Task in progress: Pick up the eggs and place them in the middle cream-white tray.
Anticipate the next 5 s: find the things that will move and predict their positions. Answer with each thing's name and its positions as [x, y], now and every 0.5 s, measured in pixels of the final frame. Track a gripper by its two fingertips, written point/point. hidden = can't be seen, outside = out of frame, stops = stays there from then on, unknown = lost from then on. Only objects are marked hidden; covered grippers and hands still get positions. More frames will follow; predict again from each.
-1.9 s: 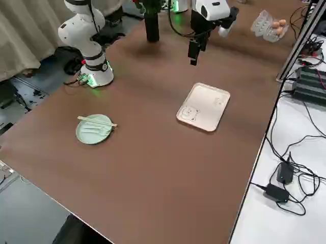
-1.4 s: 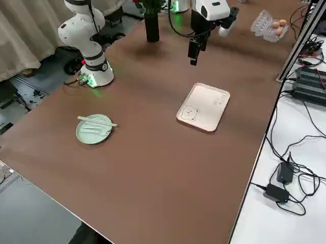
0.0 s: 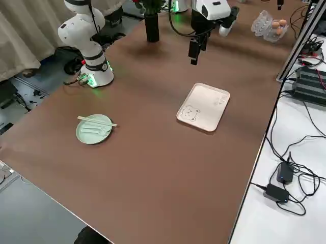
brown egg: [279, 31] [279, 31] [279, 31] [279, 30] [280, 28] [281, 25] [273, 27] [255, 34] [237, 42] [226, 53] [222, 60]
robot's left gripper: [280, 8]/[282, 3] [284, 19]/[285, 15] [280, 28]/[282, 23] [278, 30]/[280, 26] [279, 31]/[280, 28] [283, 25]/[284, 22] [276, 24]/[275, 22] [251, 36]/[249, 34] [232, 41]/[230, 40] [224, 56]/[223, 53] [223, 60]/[221, 57]

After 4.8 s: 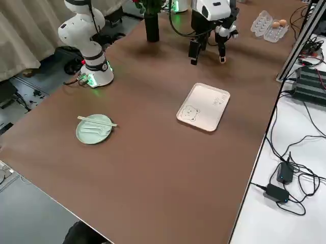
brown egg: [223, 60] [220, 60] [217, 60] [214, 59] [216, 60] [218, 60] stops
brown egg: [276, 25] [276, 25] [276, 25] [276, 25] [276, 25] [276, 25] [276, 25] [276, 25] [276, 25] [278, 20] [283, 11]
robot's left gripper: [223, 60]/[222, 57] [223, 60]/[222, 56] [231, 48]/[228, 43] [249, 31]/[244, 26] [268, 14]/[265, 9] [280, 7]/[279, 1] [278, 18]/[279, 12] [277, 23]/[278, 18] [275, 26]/[276, 22] [280, 22]/[280, 19] [282, 12]/[283, 9]
robot's right gripper: [194, 63]/[202, 51] [194, 64]/[202, 51] [196, 62]/[203, 49] [200, 57]/[203, 44] [207, 46]/[205, 36] [207, 39]/[203, 29] [215, 45]/[208, 37] [222, 53]/[212, 46] [225, 58]/[215, 53] [224, 62]/[213, 56] [225, 63]/[214, 58]

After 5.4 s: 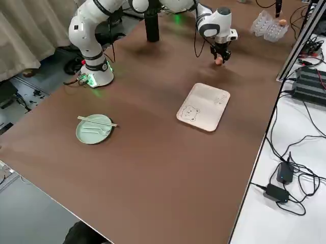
brown egg: [219, 61] [219, 61] [218, 61] [218, 62] [218, 60] [218, 56] [217, 55] [212, 63] [206, 75] [198, 93] [199, 104]
brown egg: [279, 14] [277, 16] [274, 17] [275, 17] [275, 17] [274, 17] [271, 19] [258, 30] [245, 41] [231, 54] [226, 59]
robot's left gripper: [278, 15]/[278, 13] [274, 18]/[273, 16] [273, 19]/[272, 16] [274, 18]/[273, 15] [274, 18]/[273, 15] [274, 18]/[273, 15] [272, 19]/[270, 17] [261, 28]/[259, 26] [244, 44]/[242, 42] [230, 58]/[229, 55] [224, 60]/[223, 58]
robot's right gripper: [223, 63]/[215, 59] [221, 61]/[216, 59] [222, 62]/[217, 60] [222, 62]/[217, 60] [220, 62]/[215, 60] [220, 60]/[215, 56] [221, 58]/[215, 54] [218, 69]/[213, 65] [211, 76]/[206, 71] [203, 98]/[199, 92] [205, 107]/[201, 101]

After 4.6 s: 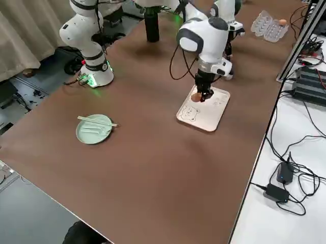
brown egg: [197, 97] [200, 106] [203, 115] [202, 119] stops
brown egg: [228, 57] [225, 59] [223, 62] stops
robot's left gripper: [229, 59]/[228, 56] [224, 60]/[223, 58] [224, 62]/[223, 59] [228, 58]/[226, 53] [246, 37]/[243, 33] [268, 21]/[266, 15] [280, 9]/[280, 3] [281, 15]/[283, 9] [282, 18]/[284, 12] [282, 22]/[283, 16] [282, 22]/[283, 18]
robot's right gripper: [202, 101]/[199, 95] [206, 109]/[202, 104] [208, 118]/[205, 112] [207, 122]/[204, 117] [206, 124]/[203, 118] [206, 124]/[203, 117] [207, 124]/[203, 117] [207, 124]/[203, 117] [207, 124]/[203, 117] [206, 122]/[202, 114] [208, 121]/[204, 113]

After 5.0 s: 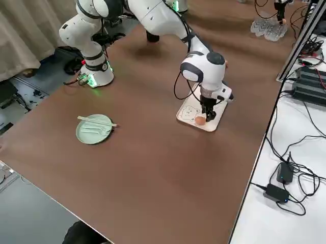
brown egg: [282, 22] [284, 16] [286, 10] [281, 12] [274, 16] [270, 19] stops
robot's left gripper: [282, 22]/[283, 18] [285, 19]/[286, 16] [288, 8]/[288, 6] [278, 17]/[277, 14] [274, 16]/[272, 14] [271, 18]/[269, 16] stops
robot's right gripper: [208, 121]/[204, 113] [210, 112]/[206, 104] [214, 89]/[211, 79] [216, 66]/[214, 58] [220, 59]/[219, 51] [222, 63]/[222, 56] [221, 63]/[221, 56] [223, 66]/[223, 58] [224, 65]/[224, 58] [225, 65]/[225, 58] [226, 67]/[226, 60]

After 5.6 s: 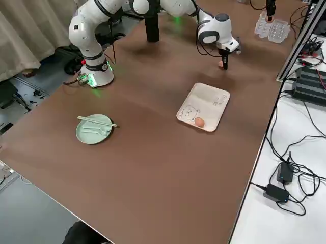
brown egg: [223, 64] [223, 64] [222, 64] [222, 65] [219, 72] [213, 88] [208, 102] [207, 105] stops
brown egg: [269, 19] [269, 19] [269, 19] [269, 19] [269, 19] hidden hidden [228, 58] [227, 59] stops
robot's left gripper: [270, 19]/[269, 16] [270, 19]/[269, 16] [270, 19]/[269, 16] [270, 19]/[269, 16] [268, 21]/[266, 18] [250, 38]/[248, 35] [234, 54]/[233, 52] [228, 58]/[226, 56] [227, 59]/[226, 56] [230, 55]/[228, 50] [244, 34]/[241, 30]
robot's right gripper: [226, 69]/[225, 63] [226, 68]/[225, 64] [225, 69]/[224, 64] [223, 69]/[223, 64] [221, 76]/[222, 71] [216, 92]/[216, 86] [212, 107]/[211, 101] [210, 111]/[210, 105] [212, 111]/[212, 105] stops

